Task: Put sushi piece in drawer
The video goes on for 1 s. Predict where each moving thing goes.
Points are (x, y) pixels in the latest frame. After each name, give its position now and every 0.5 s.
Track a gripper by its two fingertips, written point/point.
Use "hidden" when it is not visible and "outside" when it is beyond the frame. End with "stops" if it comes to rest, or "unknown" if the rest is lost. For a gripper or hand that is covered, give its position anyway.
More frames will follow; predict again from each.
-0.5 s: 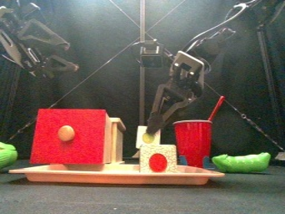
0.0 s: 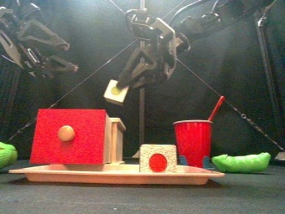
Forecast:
white sushi piece with yellow-green center: (116, 93) (88, 90) (84, 101)
right gripper: (119, 87)/(122, 92) (91, 85)/(95, 91) (86, 97)/(91, 101)

